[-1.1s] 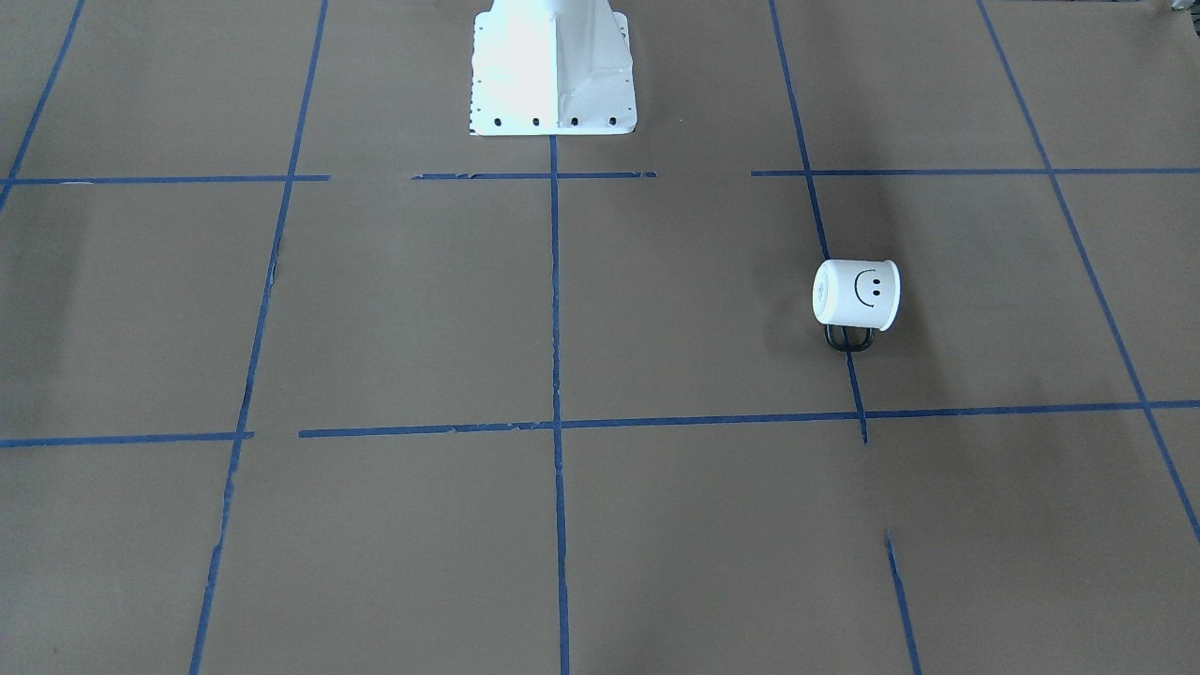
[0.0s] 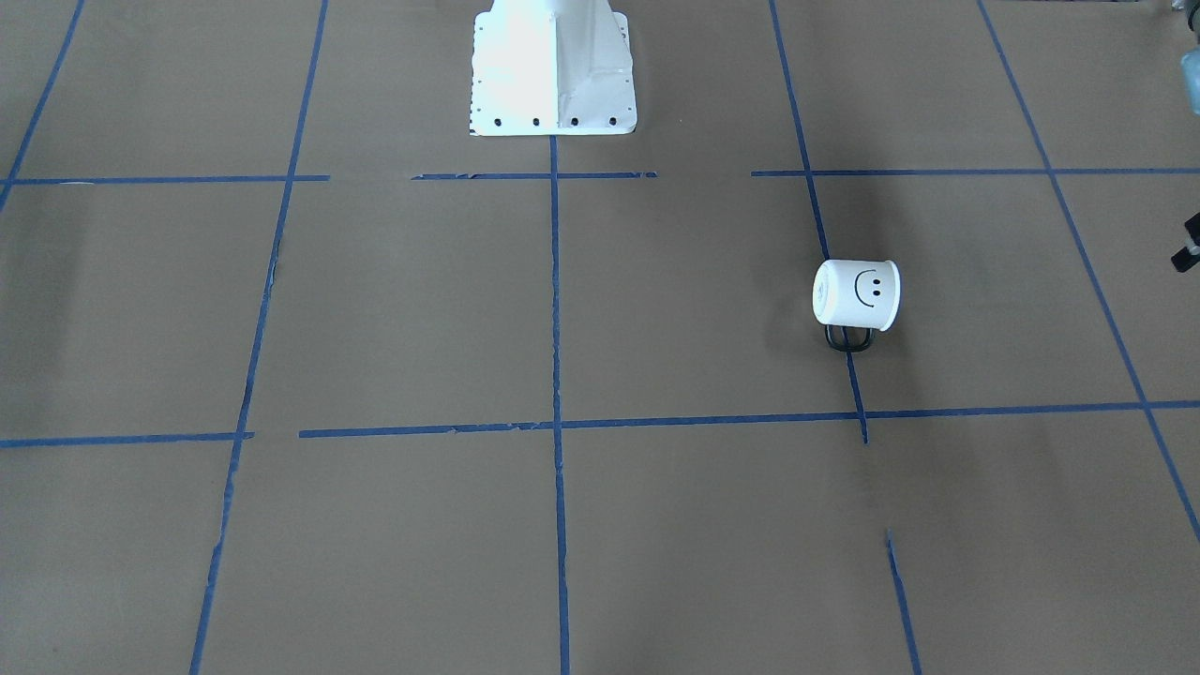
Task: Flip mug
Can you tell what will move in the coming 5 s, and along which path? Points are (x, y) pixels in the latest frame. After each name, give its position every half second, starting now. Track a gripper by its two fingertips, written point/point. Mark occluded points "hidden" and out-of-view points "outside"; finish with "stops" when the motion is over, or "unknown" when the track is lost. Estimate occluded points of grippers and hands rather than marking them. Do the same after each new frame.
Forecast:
white smiley mug: (855, 300) (855, 300) (855, 300) (855, 300) (855, 300) (855, 300) (819, 290) (777, 279) (718, 290) (656, 302) (595, 310)
robot's left gripper: outside/(1179, 266) (1110, 282)/(1058, 275) (1040, 292)/(995, 293) (949, 297)/(912, 287) (898, 305)/(870, 284) (871, 299)/(846, 273) (831, 266)/(823, 254) (762, 253)/(761, 250) (701, 266)/(698, 265) (612, 301)/(607, 303) (551, 325)/(546, 328)

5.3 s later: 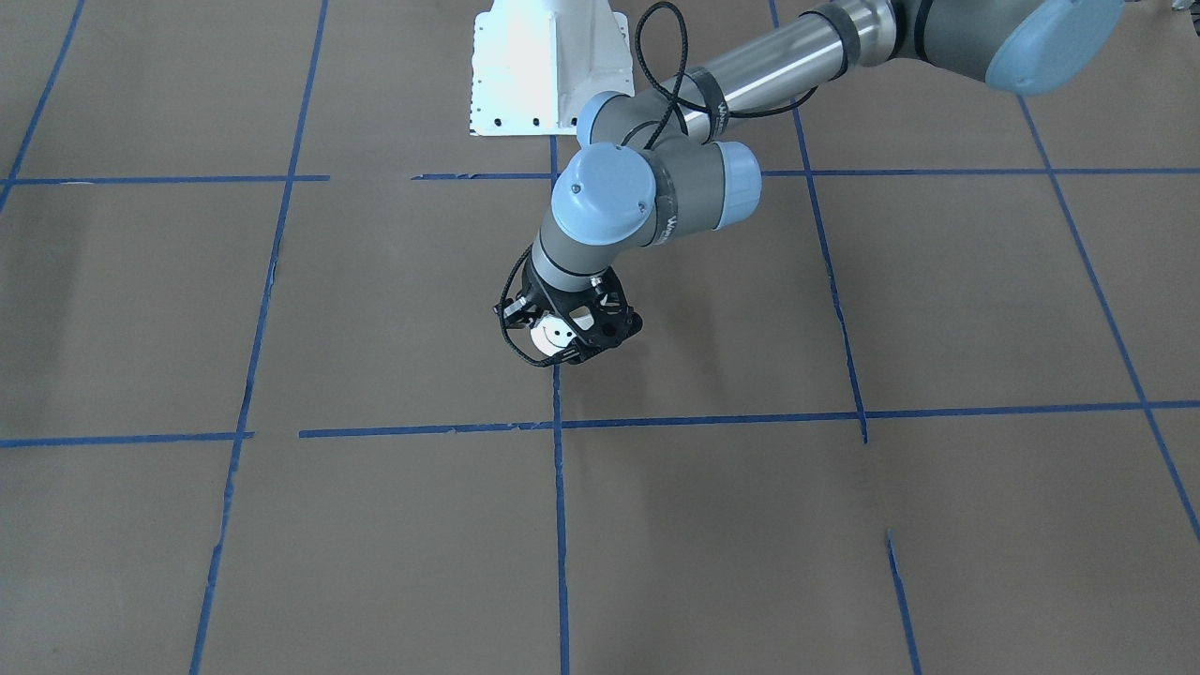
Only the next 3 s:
robot's left gripper: (538, 318)/(533, 320) (539, 314)/(516, 324) (604, 292)/(539, 315) (879, 307)/(804, 311) outside/(1163, 297) outside outside

